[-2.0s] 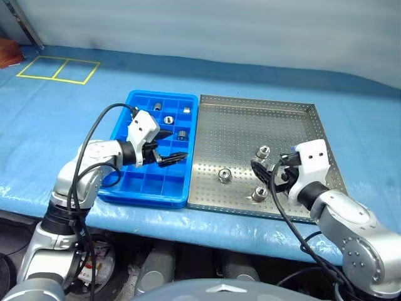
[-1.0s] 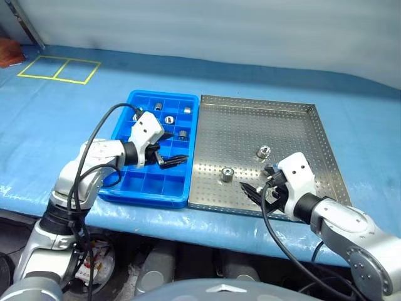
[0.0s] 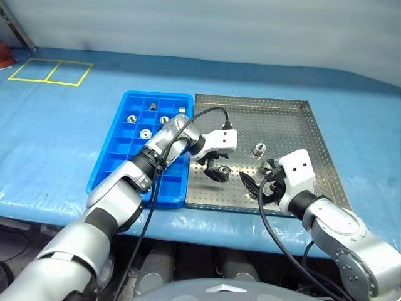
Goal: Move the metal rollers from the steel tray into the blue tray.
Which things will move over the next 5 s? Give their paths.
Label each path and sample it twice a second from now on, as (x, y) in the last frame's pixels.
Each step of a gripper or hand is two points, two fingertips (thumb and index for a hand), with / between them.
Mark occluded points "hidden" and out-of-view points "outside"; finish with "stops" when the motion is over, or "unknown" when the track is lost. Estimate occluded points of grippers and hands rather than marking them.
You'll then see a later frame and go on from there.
metal roller: (223, 172) (221, 173) (228, 122) (153, 112) hidden hidden (127, 147) (118, 150) (115, 152) (122, 149) (117, 152)
metal roller: (266, 167) (265, 166) (265, 166) (278, 171) (281, 172) hidden (268, 167) (261, 164) (259, 163) (264, 165) (260, 163)
metal roller: (259, 149) (258, 149) (259, 149) (271, 153) (274, 154) hidden (261, 149) (253, 146) (251, 145) (256, 147) hidden
metal roller: hidden hidden (297, 159) (309, 167) (313, 170) (310, 167) (301, 161) (290, 156) (288, 155) (293, 157) (288, 154)
metal roller: hidden hidden (300, 190) hidden hidden (310, 199) hidden hidden hidden hidden hidden
left gripper: (228, 157)/(227, 181) (224, 168)/(221, 181) (231, 118)/(236, 127) (148, 111)/(159, 114) (135, 132)/(147, 133) (141, 97)/(175, 102) (225, 119)/(246, 133) (228, 130)/(244, 140) (258, 112)/(277, 127) (261, 137)/(270, 157) (261, 154)/(263, 167)
right gripper: (239, 172)/(267, 161) (237, 171)/(266, 159) (230, 172)/(256, 159) (206, 166)/(228, 147) (207, 169)/(230, 152) (217, 167)/(243, 154) (236, 173)/(265, 165) (241, 174)/(272, 169) (242, 175)/(273, 170) (232, 173)/(261, 165) (236, 180)/(266, 173)

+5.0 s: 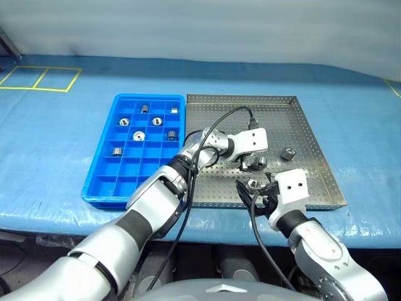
metal roller: (117, 152) (115, 152) (108, 156) (109, 156) (110, 155) (112, 154) hidden (151, 140) (158, 138) (160, 138) (137, 145)
metal roller: (260, 163) (259, 162) (252, 161) (264, 136) (275, 110) (232, 96) (143, 117) (136, 146) (138, 160) (144, 171) (124, 181)
metal roller: (253, 186) (251, 186) (245, 184) (246, 184) (246, 184) (248, 184) hidden hidden hidden hidden (261, 193)
metal roller: hidden hidden hidden hidden (245, 144) (255, 148) (278, 156) (286, 160) (293, 164) (296, 166) (273, 155)
metal roller: (288, 154) (288, 154) (280, 150) (281, 151) (281, 151) (292, 157) (316, 171) (325, 177) (333, 183) (336, 186) (312, 170)
metal roller: hidden hidden (284, 180) hidden hidden hidden (316, 203) (323, 210) (329, 216) (332, 219) hidden
left gripper: (261, 154)/(263, 167) (260, 154)/(263, 167) (256, 158)/(255, 172) (265, 132)/(266, 145) (274, 107)/(278, 117) (227, 93)/(236, 101) (137, 115)/(150, 119) (130, 144)/(142, 146) (123, 153)/(141, 157) (109, 149)/(142, 156) (198, 140)/(221, 159)
right gripper: (236, 180)/(266, 173) (244, 183)/(276, 179) (255, 184)/(288, 182) (248, 180)/(280, 176) (240, 175)/(272, 170) (221, 172)/(248, 162) (192, 176)/(213, 157) (188, 181)/(207, 161) (187, 184)/(208, 164) (189, 183)/(211, 165) (227, 184)/(255, 175)

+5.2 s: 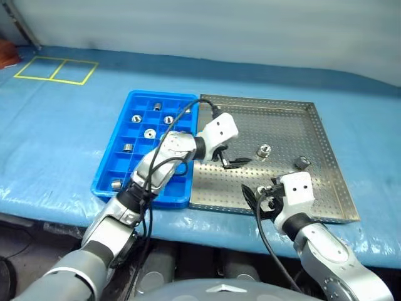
metal roller: (128, 147) (118, 152) (117, 152) (123, 150) (130, 146) (137, 144) hidden hidden hidden (130, 146) (129, 146)
metal roller: (117, 184) (108, 190) (107, 190) (112, 187) (119, 182) hidden hidden hidden hidden (118, 182) (118, 182)
metal roller: (261, 193) (252, 188) (252, 187) (227, 151) (196, 106) (162, 127) (151, 142) (152, 159) (147, 161) (142, 162) (142, 162)
metal roller: (264, 151) (253, 146) (252, 146) (258, 148) (265, 150) (270, 152) (271, 153) (273, 154) hidden hidden hidden
metal roller: (302, 163) (291, 156) (289, 156) (295, 159) (302, 162) (308, 166) (309, 166) (311, 167) (306, 165) (302, 162) (302, 162)
metal roller: hidden (293, 187) (292, 186) (297, 190) (303, 194) (308, 196) (309, 197) (311, 199) (306, 196) (303, 194) (302, 194)
left gripper: (234, 137)/(252, 160) (254, 166)/(255, 190) (255, 179)/(252, 196) (227, 146)/(231, 157) (190, 103)/(206, 108) (156, 126)/(169, 130) (144, 140)/(158, 143) (138, 152)/(169, 157) (173, 149)/(199, 160) (201, 148)/(224, 164) (201, 151)/(225, 166)
right gripper: (242, 184)/(272, 179) (257, 192)/(289, 190) (256, 190)/(288, 187) (237, 180)/(267, 173) (214, 167)/(241, 157) (204, 173)/(229, 161) (203, 177)/(228, 165) (202, 179)/(226, 166) (232, 155)/(261, 153) (256, 138)/(288, 146) (256, 144)/(278, 151)

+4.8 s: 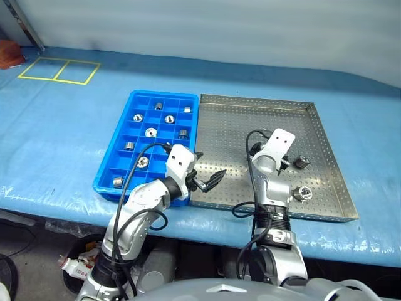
metal roller: (129, 146) (128, 147) hidden hidden hidden (172, 135) (163, 136) (154, 138) (130, 145) stops
metal roller: (118, 182) (117, 182) hidden hidden hidden hidden hidden (139, 171) (118, 181) stops
metal roller: (142, 162) (142, 162) hidden hidden hidden (180, 153) (173, 154) (164, 155) (142, 162) stops
metal roller: hidden hidden (210, 117) (204, 124) (205, 131) (207, 138) (197, 141) (187, 146) hidden hidden hidden
metal roller: (302, 162) (301, 162) (311, 167) (324, 177) (337, 187) (350, 197) (340, 188) (330, 180) hidden (298, 127) (262, 140)
metal roller: (303, 194) (302, 194) (310, 200) (321, 210) (331, 221) (342, 231) (334, 222) (326, 214) (303, 195) stops
left gripper: (203, 154)/(227, 169) (197, 148)/(222, 162) (133, 130)/(169, 133) (130, 136)/(167, 139) (132, 139)/(169, 142) (135, 142)/(170, 145) (143, 140)/(179, 144) (152, 139)/(188, 144) (160, 138)/(194, 145) stops
right gripper: (256, 144)/(284, 154) (256, 144)/(269, 147) (203, 117)/(216, 115) (197, 125)/(211, 121) (199, 132)/(212, 128) (200, 139)/(213, 135) (233, 133)/(257, 136) (278, 126)/(314, 139) (291, 145)/(330, 165) (289, 146)/(326, 166) (285, 146)/(322, 164)
human hand: outside outside outside outside outside outside outside outside (328, 147)/(326, 135) (300, 129)/(298, 122) (288, 109)/(287, 103)

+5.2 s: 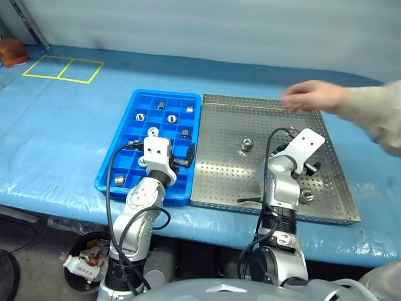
metal roller: (132, 144) (133, 144) (133, 144) (134, 144) (137, 143) (148, 140) (159, 137) (157, 138) (141, 142) (129, 146) (129, 146)
metal roller: (120, 181) (121, 180) (121, 179) (122, 179) (125, 178) (128, 176) hidden hidden (128, 176) (117, 182) (118, 182)
metal roller: (143, 161) (144, 161) (145, 161) hidden hidden hidden (169, 154) (167, 155) (153, 159) (142, 162) (142, 162)
metal roller: hidden (168, 149) (168, 149) (168, 148) (172, 147) (182, 146) (192, 146) (189, 147) (175, 148) (163, 150) (164, 150)
metal roller: (247, 145) (249, 147) (249, 147) (246, 143) (227, 139) (200, 146) (198, 160) (198, 165) (190, 166) hidden hidden
metal roller: (305, 195) (306, 196) (306, 196) (307, 197) (311, 200) (321, 208) (331, 218) (329, 217) (321, 209) hidden (242, 150)
left gripper: (160, 137)/(194, 144) (160, 137)/(194, 144) (161, 138)/(195, 145) (158, 139)/(191, 147) (158, 144)/(188, 154) (162, 153)/(187, 167) (163, 158)/(188, 173) (173, 158)/(197, 174) (183, 157)/(208, 174) (187, 157)/(211, 175) (189, 157)/(213, 175)
right gripper: (284, 145)/(320, 164) (258, 134)/(292, 144) (242, 138)/(274, 142) (239, 139)/(260, 140) (222, 140)/(234, 137) (195, 150)/(206, 141) (203, 152)/(220, 145) (250, 130)/(282, 134) (301, 128)/(340, 151) (315, 150)/(349, 185) (309, 148)/(343, 182)
human hand: (284, 102)/(282, 96) outside outside outside outside outside outside outside outside (310, 189)/(305, 177) (272, 159)/(262, 150)

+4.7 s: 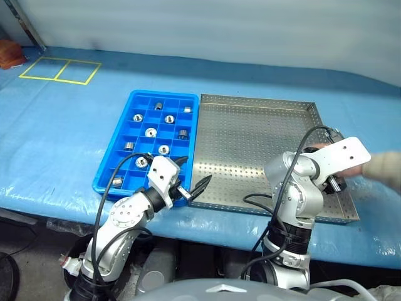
metal roller: (129, 146) (130, 146) (129, 146) (130, 145) (131, 145) (132, 145) (137, 143) (161, 137) (191, 134) (193, 134) (187, 134)
metal roller: (117, 182) (118, 182) (117, 182) (119, 181) (119, 181) (120, 181) (124, 178) (146, 168) (172, 162) (174, 161) (168, 161)
metal roller: (142, 162) (142, 162) (142, 162) (143, 162) (144, 161) (145, 161) hidden (176, 153) hidden (199, 152) (194, 152)
metal roller: (164, 150) (164, 150) (164, 150) (165, 150) (166, 149) (167, 149) (171, 149) hidden (227, 149) hidden (216, 147)
metal roller: hidden (242, 150) (240, 152) (242, 152) (243, 152) (242, 152) (223, 135) (195, 147) (193, 161) (205, 170) hidden
left gripper: (188, 157)/(212, 175) (190, 157)/(213, 175) (191, 157)/(215, 176) (193, 158)/(217, 177) (198, 158)/(221, 178) (200, 159)/(224, 179) (169, 147)/(197, 157) (142, 156)/(172, 161) (135, 159)/(165, 162) (146, 154)/(175, 158) (152, 149)/(182, 156)
right gripper: (311, 149)/(345, 182) (307, 148)/(341, 182) (298, 150)/(332, 179) (251, 143)/(286, 152) (237, 145)/(269, 148) (235, 149)/(252, 149) (217, 137)/(230, 132) (190, 151)/(201, 142) (188, 164)/(198, 156) (199, 173)/(210, 164) (192, 170)/(214, 156)
human hand: (308, 162)/(305, 151) (248, 157)/(233, 149) (351, 113)/(343, 100) outside outside outside outside outside outside (330, 159)/(331, 154) (237, 142)/(234, 137)

